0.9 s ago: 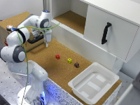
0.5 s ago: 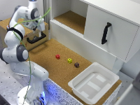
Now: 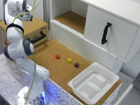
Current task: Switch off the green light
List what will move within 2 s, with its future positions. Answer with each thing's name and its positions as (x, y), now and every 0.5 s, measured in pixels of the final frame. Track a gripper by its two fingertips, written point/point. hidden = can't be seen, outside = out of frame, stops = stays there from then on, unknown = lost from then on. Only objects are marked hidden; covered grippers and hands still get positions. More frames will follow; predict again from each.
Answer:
gripper: (28, 22)/(19, 20) (20, 21)/(11, 20) (18, 23)/(12, 23) (17, 26)/(17, 26) (19, 28)/(19, 28)

